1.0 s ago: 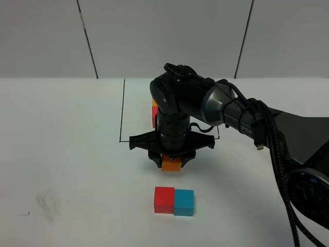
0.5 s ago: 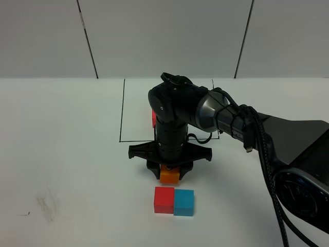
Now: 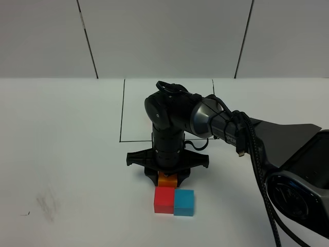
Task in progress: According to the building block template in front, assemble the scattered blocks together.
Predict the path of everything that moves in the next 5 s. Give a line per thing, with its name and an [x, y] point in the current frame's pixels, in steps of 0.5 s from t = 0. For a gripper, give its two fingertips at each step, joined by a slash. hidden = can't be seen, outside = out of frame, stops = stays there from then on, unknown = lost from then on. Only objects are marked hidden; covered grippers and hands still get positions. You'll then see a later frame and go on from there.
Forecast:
orange cube: [168, 180] [166, 182] [165, 185] stops
black robot gripper: [156, 186]/[178, 187] [155, 189]/[177, 189] [154, 192]/[176, 192] [154, 194]/[175, 193] [154, 195]/[175, 193] [153, 196]/[175, 193] [149, 192]/[176, 189] outside outside outside outside

